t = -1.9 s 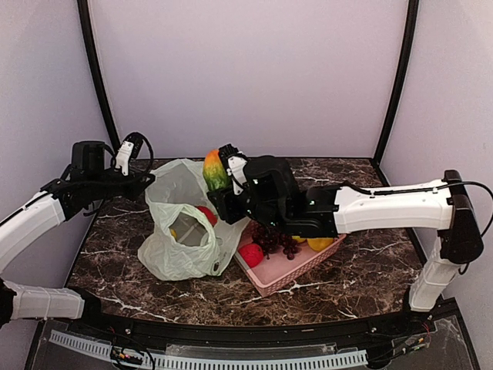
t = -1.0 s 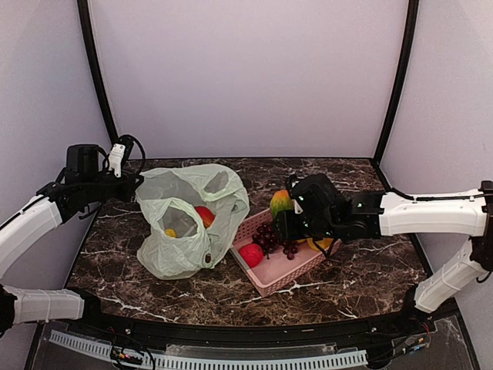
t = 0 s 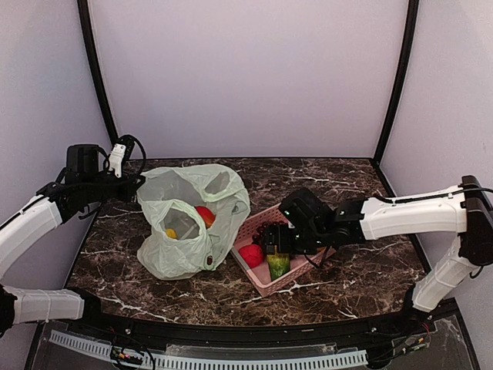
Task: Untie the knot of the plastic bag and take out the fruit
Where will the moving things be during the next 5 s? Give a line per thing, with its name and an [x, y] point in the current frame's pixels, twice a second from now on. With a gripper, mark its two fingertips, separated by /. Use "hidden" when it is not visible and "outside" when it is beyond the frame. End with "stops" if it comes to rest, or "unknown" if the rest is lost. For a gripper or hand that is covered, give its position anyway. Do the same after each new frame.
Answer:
pale green plastic bag: [193, 220] [193, 220] [193, 221] [195, 224] [196, 224] [195, 225] [187, 231] [184, 234] [183, 236] [184, 238] [187, 242]
green and orange papaya: [278, 263] [277, 264] [273, 267] stops
red and yellow mango: [203, 217] [203, 217] [203, 217] [205, 217] [205, 217] [204, 217] hidden hidden [203, 216] hidden [183, 223]
robot's left gripper: [144, 179]/[144, 179] [143, 179]/[144, 179] [144, 179]/[144, 179] [149, 179]/[149, 179] [154, 180]/[154, 180] [154, 180]/[154, 180] [157, 181]/[158, 182] [167, 191]/[167, 192] [166, 191]/[167, 191] [169, 191]/[169, 192] [175, 187]/[176, 189]
robot's right gripper: [263, 243]/[291, 245] [276, 241]/[293, 242] [270, 255]/[279, 256] [268, 247]/[284, 248] [224, 214]/[246, 209] [192, 226]/[198, 223] [167, 265]/[167, 265] [176, 261]/[192, 244] [182, 240]/[191, 234] [176, 232]/[186, 226] [168, 237]/[184, 230]

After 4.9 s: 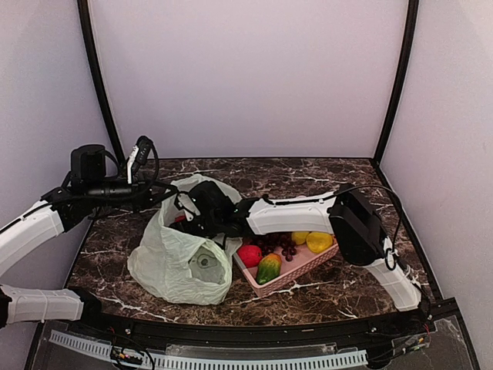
pale green plastic bag: [187, 242] [188, 244] [189, 244] [190, 245] [192, 245] [194, 246] [198, 243] [201, 243] [200, 238] [197, 231] [196, 229]
green and orange papaya: [269, 268] [269, 268] [269, 268] [270, 268] [270, 268] [270, 268] [270, 268] [270, 268] [275, 268] [291, 269] [300, 271]
red and yellow mango: [183, 223] [185, 224] [185, 224] [186, 224] [187, 224] [188, 227] hidden [194, 224] stops
pink plastic basket: [287, 246] [287, 246] [287, 246] [287, 246] [287, 246] [287, 246] [287, 246] [287, 246] [292, 246] [298, 247] [301, 248]
round red fruit: [250, 255] [250, 255] [250, 256] [250, 256] [250, 256] [250, 256] [250, 256] [250, 256] [256, 255] [267, 261] [273, 266]
dark purple grapes: [274, 241] [274, 241] [274, 241] [274, 241] [274, 241] [274, 241] [274, 241] [274, 241] [279, 241] [286, 240] [288, 240]
yellow lemon: [319, 241] [319, 241] [319, 241] [319, 241] [319, 241] [319, 241] [319, 241] [319, 241] [323, 241] [331, 241] [335, 242]
long ridged yellow fruit: [300, 230] [300, 230] [300, 230] [300, 230] [300, 230] [300, 230] [300, 230] [300, 230] [303, 230] [310, 231] [313, 231]
robot's left gripper: [175, 188]/[176, 189] [141, 194]/[160, 193] [131, 247]/[151, 236] [140, 255]/[153, 245] [150, 245]/[153, 242] [153, 251]/[154, 251] [160, 249]/[160, 249] [167, 252]/[167, 252] [154, 240]/[154, 240] [148, 238]/[148, 238] [148, 238]/[148, 237]
robot's right gripper: [167, 237]/[183, 230] [178, 237]/[195, 231] [177, 235]/[194, 230] [172, 239]/[189, 237] [174, 243]/[185, 244] [169, 249]/[180, 251] [165, 248]/[178, 250] [167, 250]/[174, 251] [184, 239]/[187, 239] [201, 217]/[205, 217] [188, 224]/[202, 222]

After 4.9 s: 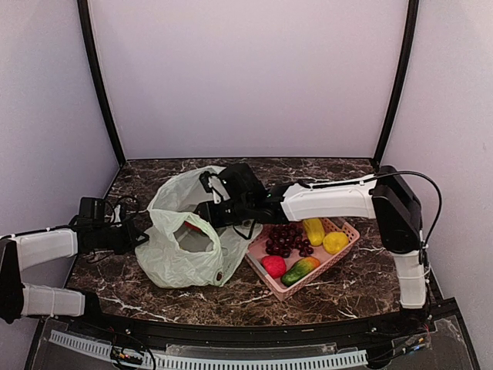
yellow-orange mango: hidden hidden [177, 254] hidden hidden hidden hidden [177, 248] [186, 210] [208, 182] [259, 191]
red and yellow mango: [193, 226] [198, 225] [203, 224] hidden hidden hidden hidden hidden [201, 223] stops
robot's left gripper: [148, 237]/[148, 237] [148, 238]/[148, 238] [148, 237]/[148, 237] [147, 236]/[148, 236] [147, 238]/[147, 237] [148, 241]/[148, 241] [149, 241]/[149, 241] [148, 241]/[148, 241] [147, 240]/[148, 240] [146, 234]/[146, 234] [119, 197]/[136, 191]
robot's right gripper: [191, 221]/[201, 219] [181, 228]/[203, 221] [171, 216]/[183, 211] [180, 244]/[192, 241] [185, 265]/[201, 261] [162, 261]/[181, 254] [165, 270]/[184, 260] [175, 267]/[186, 260] [182, 221]/[195, 217] [195, 197]/[207, 194] [248, 184]/[262, 182]

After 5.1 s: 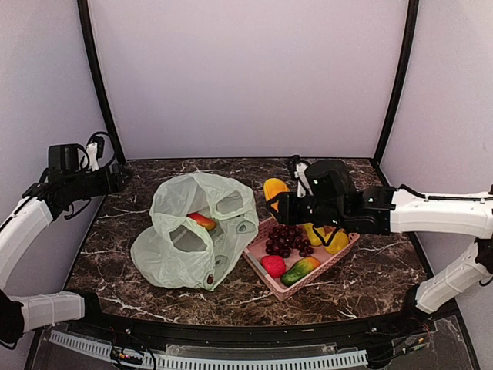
pale green plastic bag: [194, 232] [194, 232] [194, 232] [194, 232] [194, 232] [194, 232] [195, 232] [193, 233] [191, 239] [191, 245] [192, 248]
yellow-orange mango: [277, 197] [310, 225] [310, 223] [307, 221] [307, 221] [307, 221] [307, 221] hidden hidden hidden hidden
robot's left gripper: [113, 178]/[132, 175] [111, 172]/[131, 172] [110, 173]/[131, 173] [113, 174]/[132, 175] [121, 178]/[139, 177] [139, 210]/[152, 206] [143, 219]/[157, 214] [142, 211]/[153, 205] [158, 216]/[170, 208] [169, 223]/[172, 222] [171, 230]/[171, 230]
robot's right gripper: [268, 203]/[282, 203] [300, 226]/[314, 229] [300, 224]/[313, 226] [293, 221]/[318, 224] [297, 207]/[326, 210] [257, 211]/[282, 204] [222, 216]/[245, 204] [199, 234]/[217, 224] [193, 251]/[194, 251] [191, 266]/[196, 262] [186, 242]/[201, 232]

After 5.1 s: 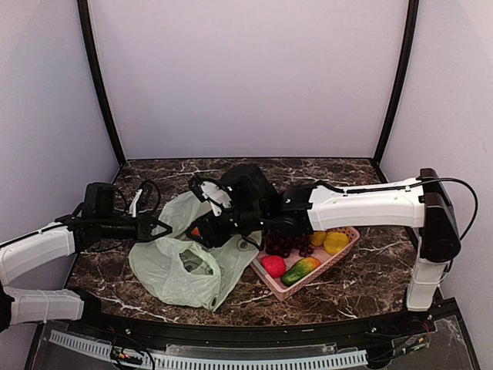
pale green plastic bag: [192, 249] [193, 247] [194, 244] [194, 241] [193, 241] [192, 241] [187, 241] [183, 238] [180, 235] [178, 238] [176, 241]
red and yellow mango: [200, 232] [199, 230] [198, 229] [195, 226] [198, 226] [198, 227] [194, 227] [194, 223] [196, 218] [195, 221] hidden
robot's left gripper: [171, 230]/[171, 230] [171, 230]/[171, 230] [173, 227]/[173, 227] [174, 228]/[174, 228] [174, 228]/[174, 228] [166, 225]/[166, 225] [159, 222]/[160, 222] [173, 207]/[173, 207] [151, 192]/[165, 196] [152, 166]/[168, 164] [175, 182]/[189, 179]
robot's right gripper: [188, 233]/[200, 225] [194, 231]/[201, 225] [199, 239]/[205, 228] [190, 238]/[201, 220] [191, 242]/[194, 236] [198, 233]/[199, 231] [197, 239]/[198, 238] [146, 276]/[147, 274] [164, 273]/[174, 256] [184, 250]/[197, 236] [175, 242]/[185, 232]

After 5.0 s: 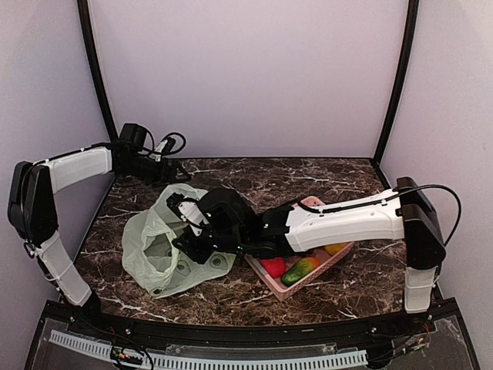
pale green plastic bag: [176, 241] [175, 251] [176, 258] [183, 271] [189, 280] [189, 279] [192, 279] [196, 278] [201, 274] [209, 266] [210, 264]
yellow-orange mango: hidden hidden hidden hidden hidden hidden [307, 220] [307, 220] [307, 220] hidden [317, 224]
robot's left gripper: [177, 182]/[190, 179] [192, 205]/[201, 203] [195, 229]/[201, 228] [193, 245]/[198, 244] [186, 225]/[195, 223] [181, 233]/[192, 231] [186, 236]/[192, 235] [188, 236]/[192, 236] [190, 237]/[193, 237] [191, 239]/[193, 239] [189, 244]/[192, 243]
robot's right gripper: [174, 243]/[184, 232] [180, 242]/[190, 234] [185, 244]/[196, 236] [195, 254]/[206, 245] [196, 252]/[211, 242] [198, 265]/[210, 256] [202, 258]/[213, 250] [206, 259]/[214, 253] [203, 248]/[213, 241] [194, 234]/[211, 226] [188, 237]/[207, 229]

